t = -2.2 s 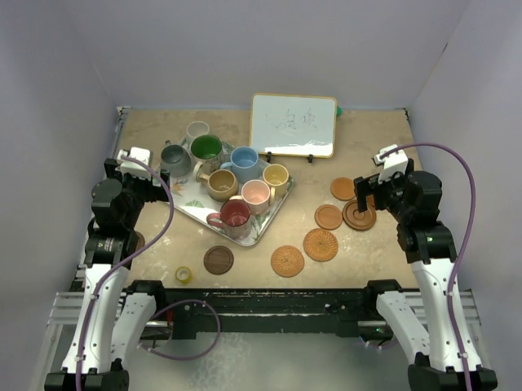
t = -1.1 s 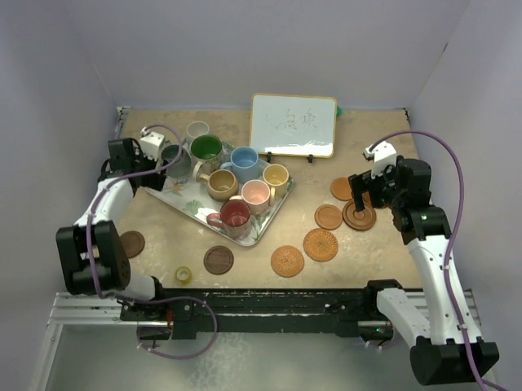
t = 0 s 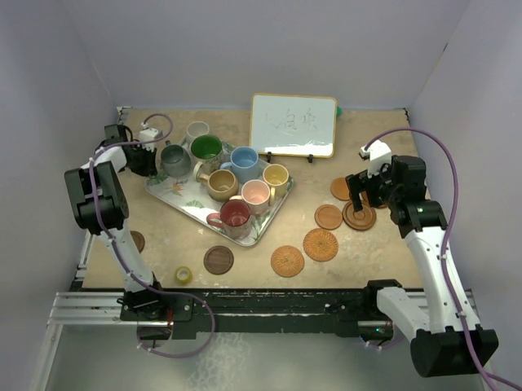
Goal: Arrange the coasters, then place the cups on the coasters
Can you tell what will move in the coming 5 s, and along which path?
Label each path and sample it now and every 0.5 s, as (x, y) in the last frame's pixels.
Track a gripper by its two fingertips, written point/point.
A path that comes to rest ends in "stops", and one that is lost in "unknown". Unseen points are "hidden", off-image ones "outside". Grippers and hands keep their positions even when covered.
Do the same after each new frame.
leaf-patterned tray: (220, 186) (215, 186) (199, 185) (179, 184) (175, 184) (175, 184) (175, 184) (177, 184) (177, 184) (176, 179) (176, 175)
dark gray mug: (175, 160) (170, 161) (153, 164) (132, 168) (127, 169) (127, 169) (128, 170) (130, 171) (130, 171) (130, 169) (130, 167)
white mug: (197, 134) (191, 135) (173, 137) (149, 139) (144, 139) (144, 139) (144, 140) (146, 140) (146, 140) (142, 138) (140, 136)
green-lined mug: (207, 154) (202, 154) (184, 156) (162, 157) (157, 157) (157, 157) (158, 157) (160, 158) (160, 158) (158, 154) (157, 150)
blue mug: (244, 164) (239, 163) (222, 162) (201, 161) (197, 160) (197, 160) (198, 160) (199, 160) (200, 160) (197, 154) (195, 148)
tan round mug: (221, 185) (216, 185) (201, 185) (181, 184) (177, 184) (177, 184) (178, 184) (181, 184) (181, 184) (181, 178) (183, 173)
pink mug: (255, 196) (251, 196) (236, 194) (217, 191) (213, 190) (213, 190) (214, 190) (216, 189) (217, 189) (217, 181) (218, 172)
yellow mug: (276, 181) (271, 180) (255, 177) (235, 172) (230, 171) (230, 171) (231, 171) (233, 170) (233, 169) (232, 161) (231, 153)
red mug: (233, 218) (229, 218) (216, 217) (200, 215) (197, 214) (197, 214) (197, 214) (199, 214) (197, 213) (199, 205) (204, 196)
robot's left gripper: (154, 173)/(155, 174) (152, 174)/(153, 175) (130, 181)/(131, 181) (106, 188)/(108, 188) (109, 189)/(111, 189) (112, 188)/(114, 188) (114, 189)/(118, 189) (113, 189)/(120, 189) stops
robot's right gripper: (351, 194)/(379, 180) (351, 194)/(379, 180) (351, 194)/(379, 181) (349, 195)/(377, 181) (300, 203)/(318, 181) (242, 230)/(249, 204) (221, 242)/(227, 217) (220, 240)/(227, 217) (219, 237)/(225, 216) (222, 232)/(227, 212) (232, 207)/(240, 188)

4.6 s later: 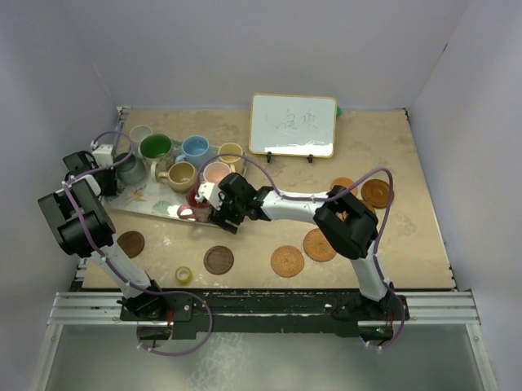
blue mug: (196, 152) (195, 147) (194, 142) stops
tan round mug: (181, 177) (183, 171) (185, 166) stops
pink mug: (217, 178) (219, 171) (221, 163) stops
yellow mug: (232, 159) (231, 151) (230, 143) stops
red mug: (200, 203) (205, 195) (210, 186) stops
small light wooden coaster: hidden hidden (329, 217) (329, 217) (329, 217) (329, 217) (328, 216) (325, 214) (307, 199) (296, 191) (296, 191)
robot's left gripper: (112, 190)/(120, 190) (114, 190)/(122, 190) (102, 191)/(115, 191) (88, 181)/(114, 182) (134, 189)/(157, 200) (154, 195)/(174, 209) (154, 191)/(175, 204) stops
robot's right gripper: (225, 225)/(231, 206) (232, 207)/(240, 187) (242, 202)/(254, 177) (267, 202)/(282, 174) (326, 207)/(347, 186) (334, 206)/(353, 191) (327, 212)/(338, 201) (318, 204)/(322, 199) (300, 186)/(304, 182) (290, 188)/(300, 178) (329, 178)/(348, 166)

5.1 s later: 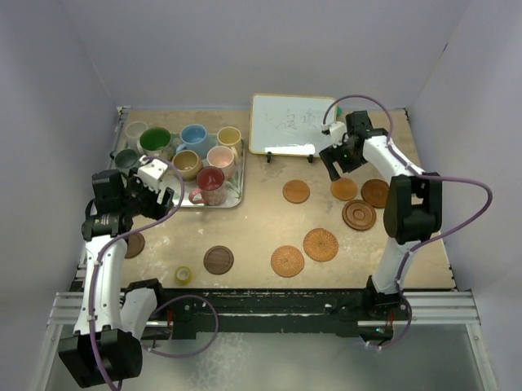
small light wooden coaster: (296, 191) (296, 191) (296, 191) (296, 191) (289, 191) (281, 191) stops
small light wooden coaster: (343, 189) (343, 189) (340, 190) (329, 192) (316, 194) (308, 198) (306, 200) (302, 204) (293, 210) (285, 213) (281, 215)
robot's right gripper: (331, 179)/(350, 167) (337, 189)/(355, 179) (339, 192)/(353, 184) (322, 194)/(334, 186) (312, 193)/(323, 184) (296, 195)/(308, 185) (305, 201)/(318, 191) (302, 205)/(313, 196) (291, 212)/(301, 202) (281, 213)/(290, 203) (275, 214)/(286, 202)

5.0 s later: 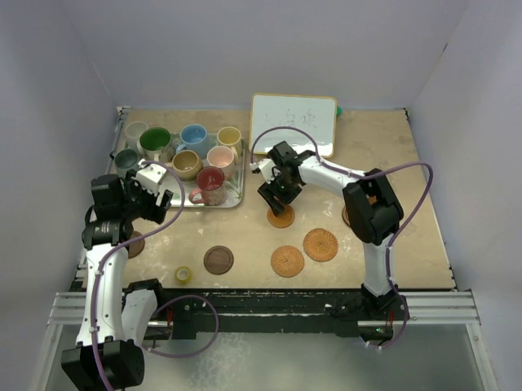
dark brown wooden coaster: (130, 244) (130, 244) (130, 244) (130, 244) (130, 244) (141, 246) (151, 248) (151, 248) (160, 247) (183, 244) (217, 240)
robot's left gripper: (149, 191)/(171, 203) (130, 206)/(153, 217) (116, 232)/(137, 239) (117, 232)/(133, 238) (124, 233)/(133, 237) (142, 229)/(148, 234) (148, 228)/(156, 239) (129, 243)/(138, 261) (142, 239)/(146, 258) (171, 237)/(171, 255) (204, 236)/(203, 252)
robot's right gripper: (275, 214)/(286, 203) (284, 203)/(297, 186) (300, 208)/(315, 192) (302, 208)/(316, 193) (303, 209)/(317, 193) (304, 209)/(318, 193) (305, 208)/(319, 193) (305, 209)/(319, 193) (305, 209)/(319, 193) (305, 211)/(319, 196) (309, 209)/(323, 194)

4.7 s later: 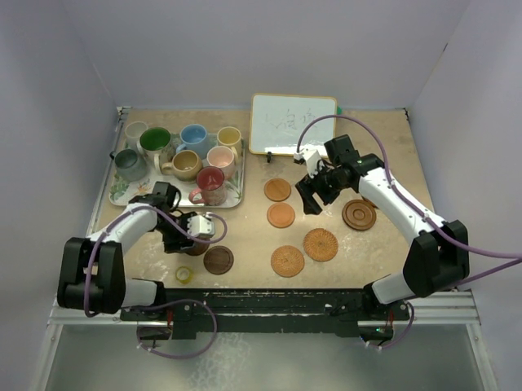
small light wooden coaster: (277, 190) (277, 190) (277, 190) (277, 190) (277, 190) (277, 190) (277, 190) (279, 189) (283, 186) (289, 182) (291, 181)
dark brown wooden coaster: (195, 243) (233, 238) (264, 235) (265, 235) (266, 235) (267, 234) stops
dark brown wooden coaster: (219, 260) (225, 265) (230, 268) (232, 265) (234, 261) (237, 251) (245, 228) (254, 211) (262, 200) (265, 194) (268, 191)
robot's left gripper: (185, 236)/(185, 252) (221, 234)/(220, 248) (251, 224)/(251, 238) (238, 234)/(236, 252) (238, 249)/(233, 266) (247, 228)/(246, 241) (251, 204)/(252, 216) (263, 190)/(265, 201) (266, 181)/(268, 190) (270, 175)/(272, 184) (272, 173)/(275, 184)
robot's right gripper: (305, 211)/(319, 196) (310, 208)/(325, 193) (315, 206)/(330, 192) (316, 203)/(332, 190) (317, 203)/(333, 190) (318, 203)/(334, 190) (318, 203)/(334, 189) (318, 202)/(334, 189) (327, 197)/(345, 186) (333, 192)/(352, 182) (335, 189)/(355, 179)

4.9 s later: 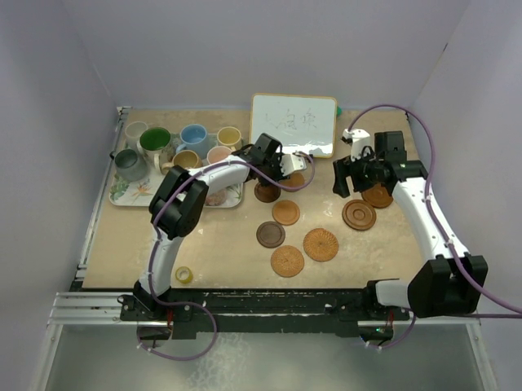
dark brown wooden coaster: (271, 235) (271, 235) (271, 235) (271, 235) (271, 235) (263, 224) (262, 223) (262, 222) (262, 222) (265, 215) (268, 206)
robot's left gripper: (272, 174)/(274, 183) (265, 165)/(270, 181) (215, 146)/(229, 167) (174, 144)/(198, 164) (172, 148)/(196, 167) (169, 149)/(194, 168) stops
robot's right gripper: (334, 189)/(354, 180) (334, 190)/(354, 178) (294, 209)/(307, 193) (268, 226)/(276, 206) (266, 225)/(272, 205) (267, 212)/(273, 195) (273, 206)/(279, 190) (266, 209)/(273, 191) (265, 215)/(271, 198) (270, 203)/(278, 186) (277, 199)/(285, 183)

